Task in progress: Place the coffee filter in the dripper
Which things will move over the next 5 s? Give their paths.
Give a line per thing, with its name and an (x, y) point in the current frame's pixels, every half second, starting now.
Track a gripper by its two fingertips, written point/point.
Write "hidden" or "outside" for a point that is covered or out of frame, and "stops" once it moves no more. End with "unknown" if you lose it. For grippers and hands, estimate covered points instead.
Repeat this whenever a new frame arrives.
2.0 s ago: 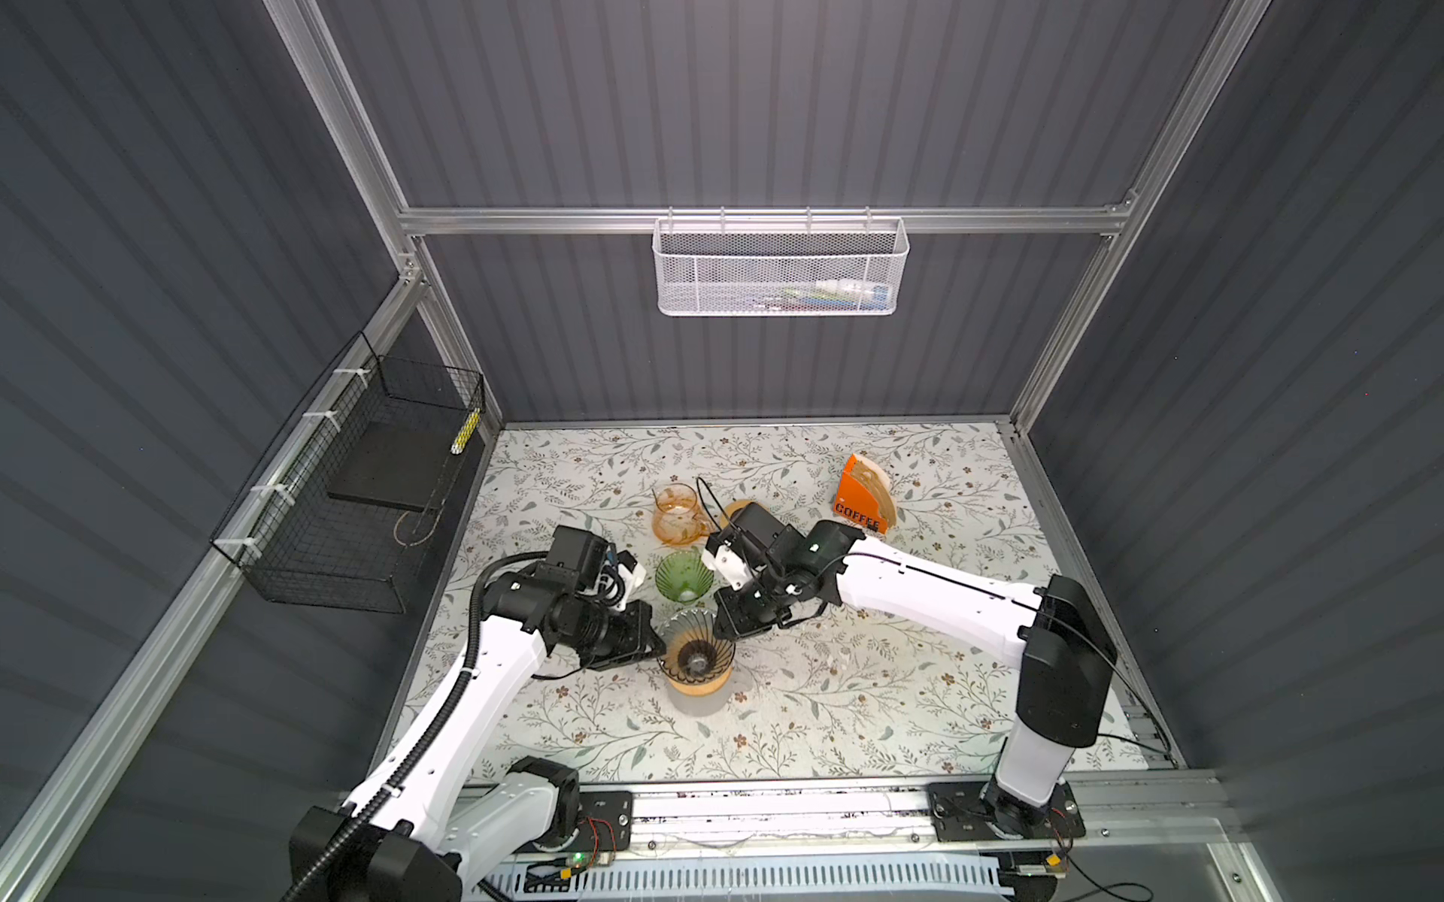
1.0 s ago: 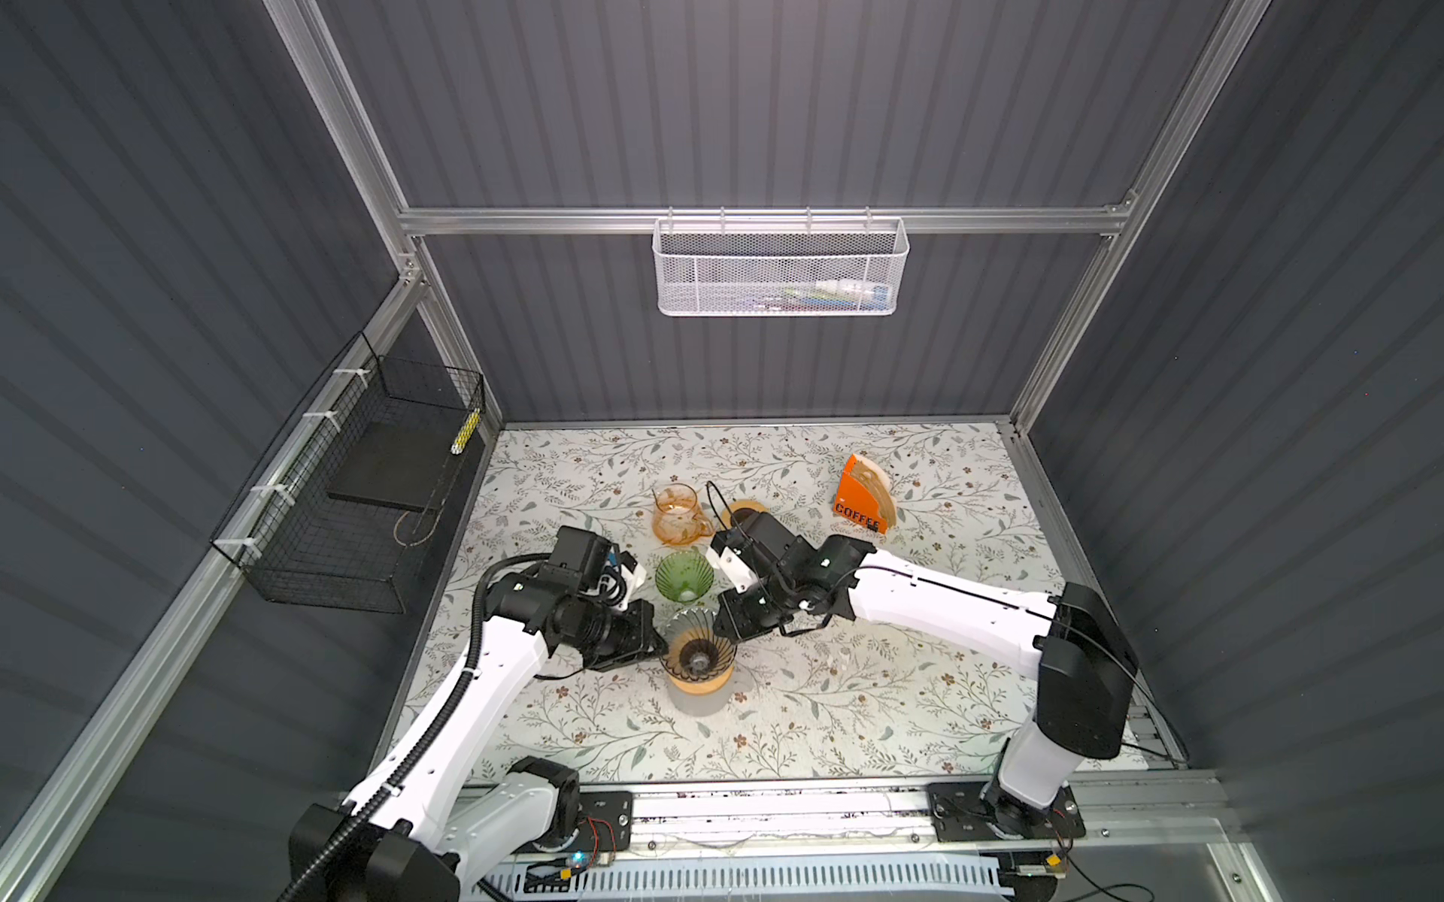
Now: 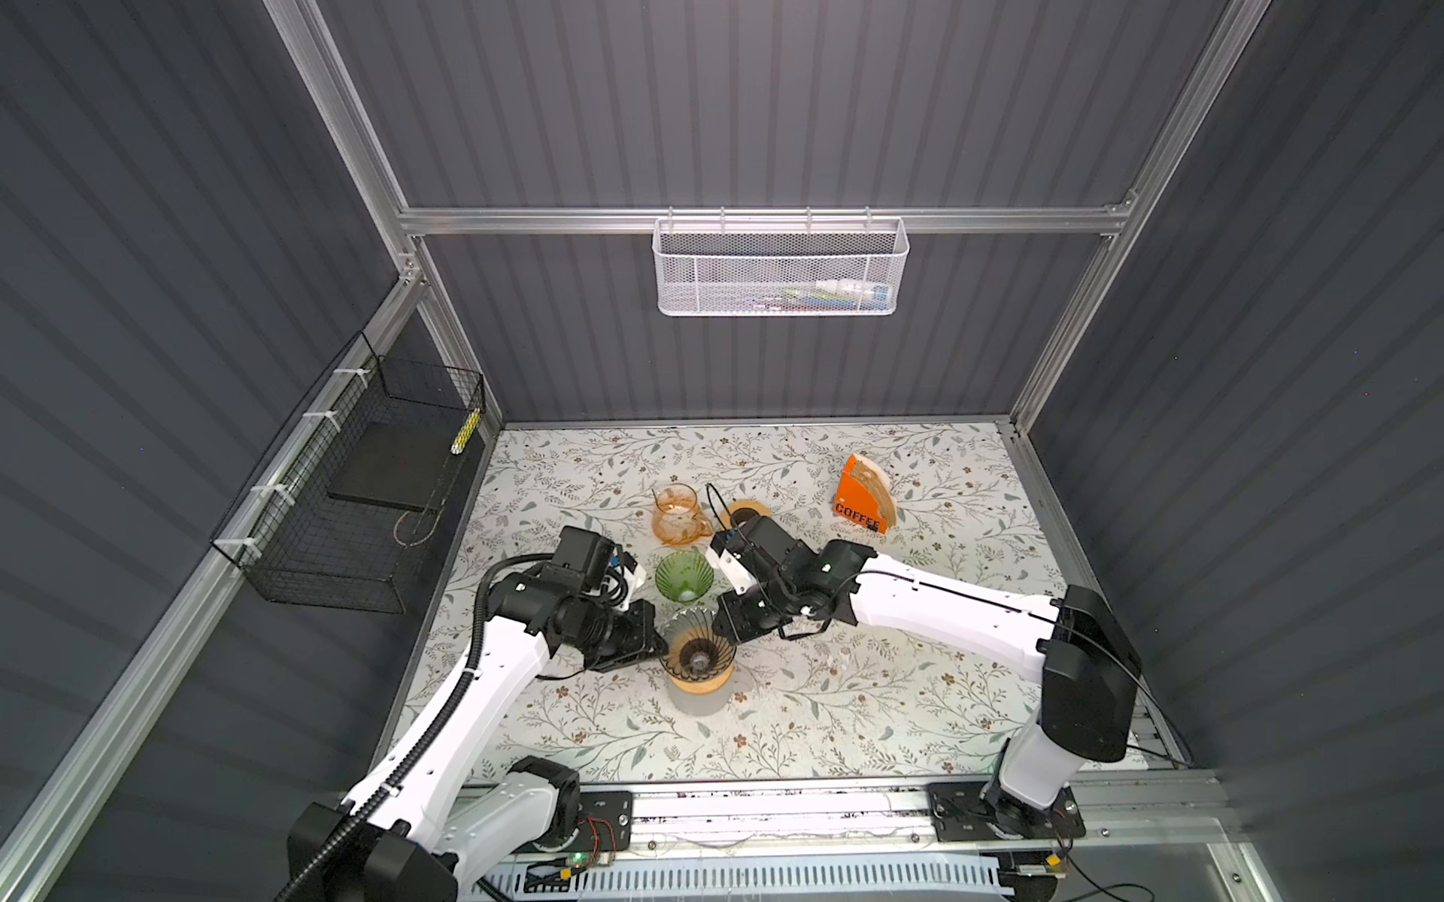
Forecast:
robot's left gripper: (666, 649)/(667, 649) (664, 648)/(666, 647) (664, 646)/(666, 646) (662, 643)/(667, 641) (659, 639)/(669, 637) (655, 637)/(665, 635) (650, 636)/(660, 634) (646, 631)/(656, 629) (643, 619)/(653, 617) (657, 566)/(667, 564) (672, 542)/(681, 540)
robot's right gripper: (716, 632)/(717, 632) (716, 631)/(717, 630) (716, 631)/(717, 630) (715, 629)/(720, 627) (718, 627)/(727, 623) (718, 626)/(726, 622) (719, 627)/(730, 623) (713, 623)/(722, 619) (716, 615)/(727, 611) (796, 556)/(804, 555) (889, 519)/(895, 520)

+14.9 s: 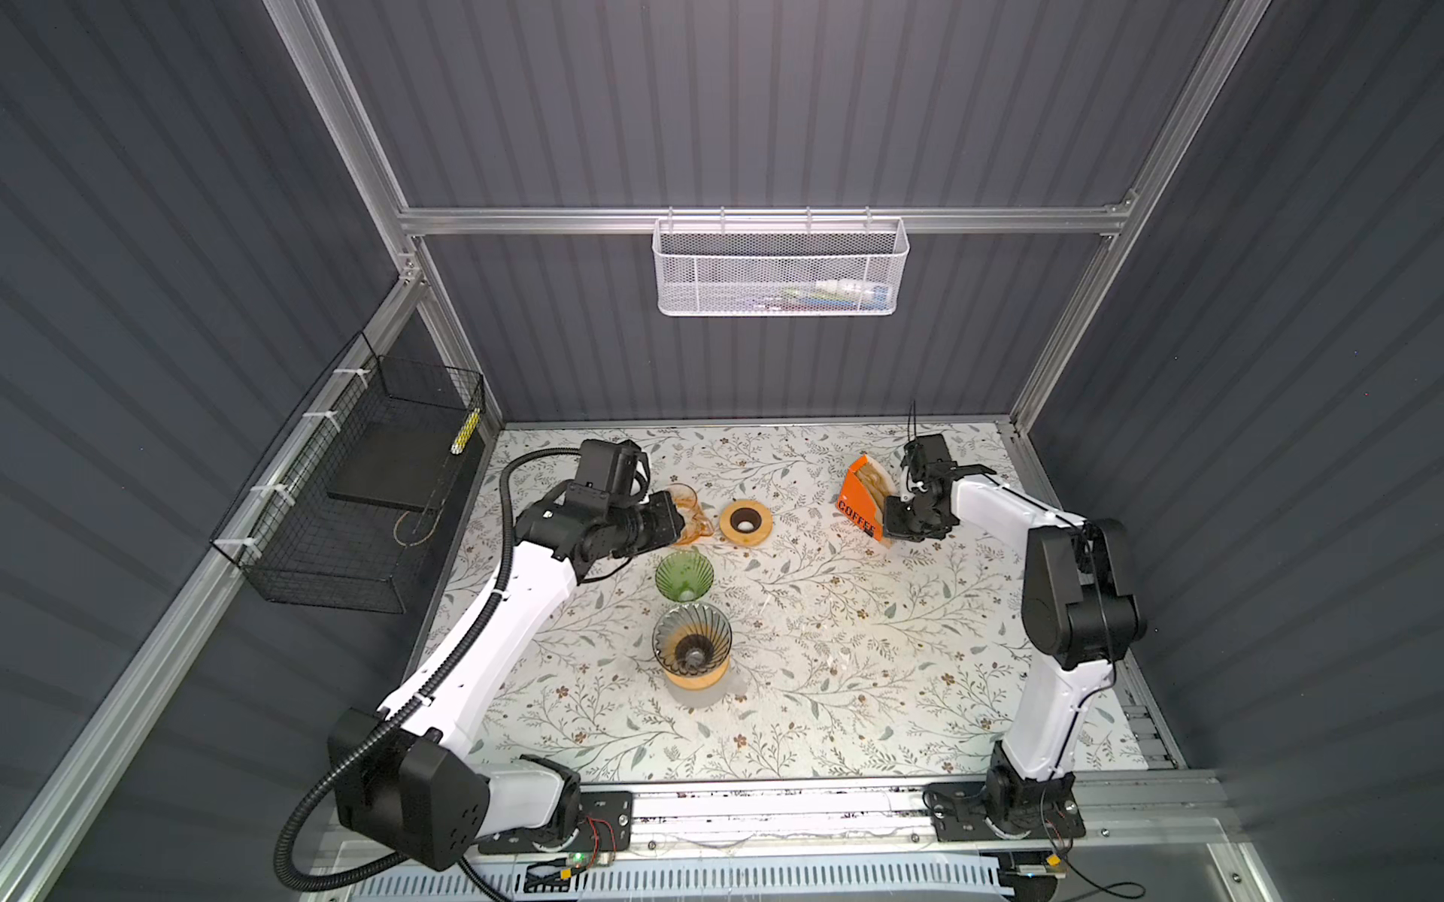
brown paper coffee filter: (878, 496) (880, 502) (882, 506) (884, 515) (884, 516) (887, 516) (891, 512) (901, 510) (892, 506) (840, 498) (771, 552)
robot's left gripper: (673, 521)/(682, 518) (673, 521)/(681, 519) (673, 523)/(680, 520) (671, 524)/(679, 521) (671, 524)/(679, 521) (671, 524)/(679, 522) (671, 524)/(679, 521) (670, 525)/(678, 522) (656, 534)/(665, 531) (630, 565)/(640, 562) (602, 602)/(612, 599)
robot's right gripper: (892, 533)/(892, 533) (895, 541)/(895, 541) (898, 546)/(898, 546) (892, 541)/(903, 542) (890, 536)/(897, 537) (894, 534)/(894, 534) (899, 531)/(899, 531) (906, 530)/(906, 530) (905, 528)/(905, 528) (845, 510)/(845, 510) (778, 577)/(778, 577)

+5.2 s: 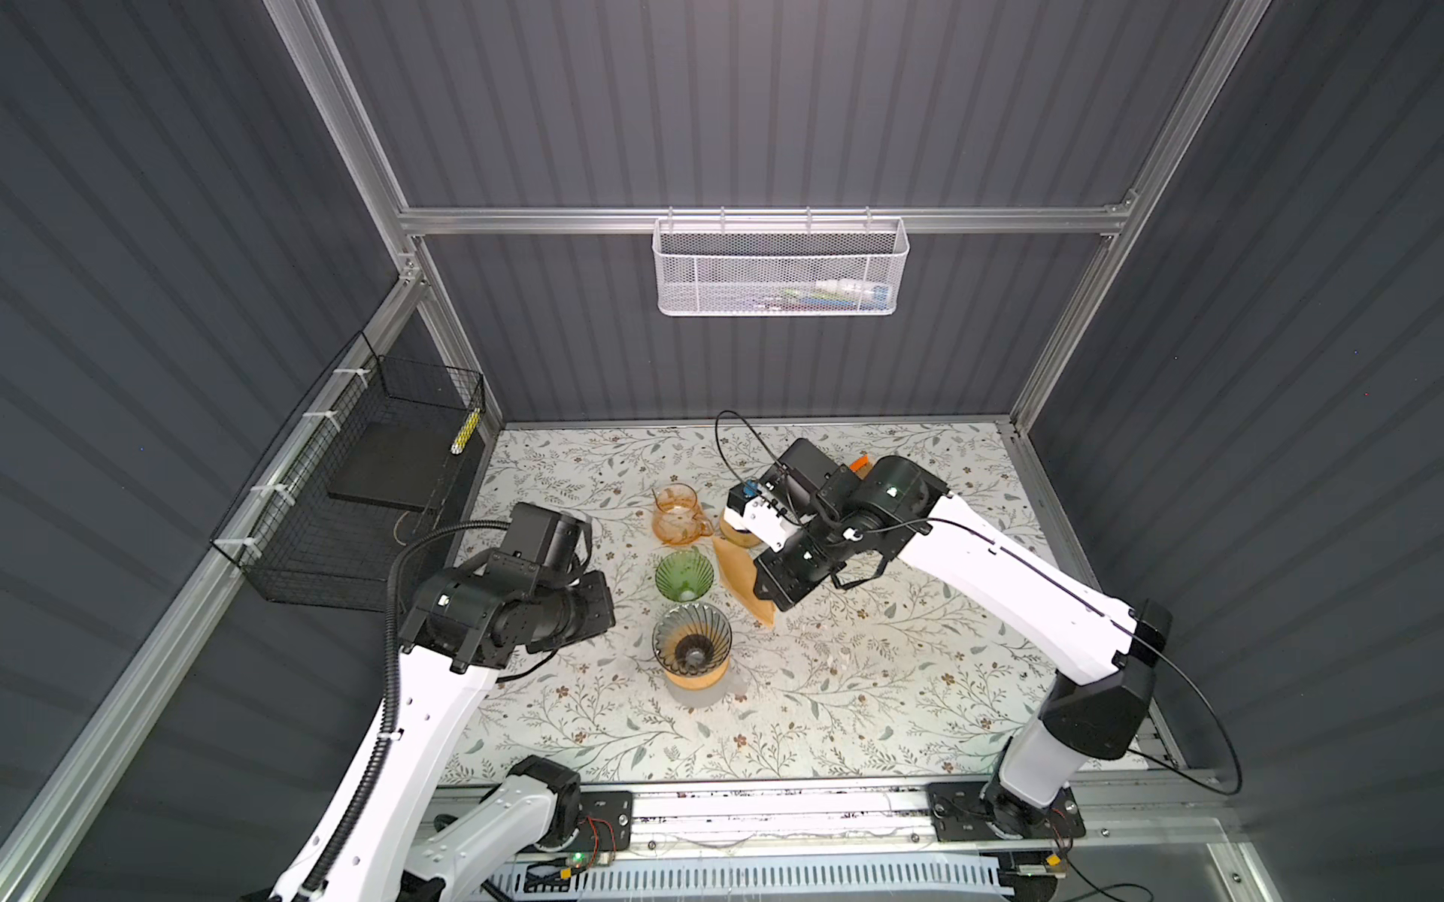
brown paper coffee filter: (742, 580) (715, 622) (705, 631) stops
robot's left gripper: (597, 611)/(608, 608) (596, 611)/(606, 608) (606, 606)/(616, 603) (611, 603)/(621, 600) (626, 600)/(637, 597) (654, 599)/(663, 597) (679, 599)/(687, 597) (684, 614)/(692, 613) (679, 622)/(687, 620) stops
robot's right gripper: (757, 596)/(757, 596) (731, 636)/(731, 636) (724, 645)/(724, 645) (713, 641)/(715, 640) (710, 638)/(719, 632) (724, 608)/(733, 603) (718, 595)/(725, 592) (710, 599)/(717, 596) (705, 612)/(712, 609) stops

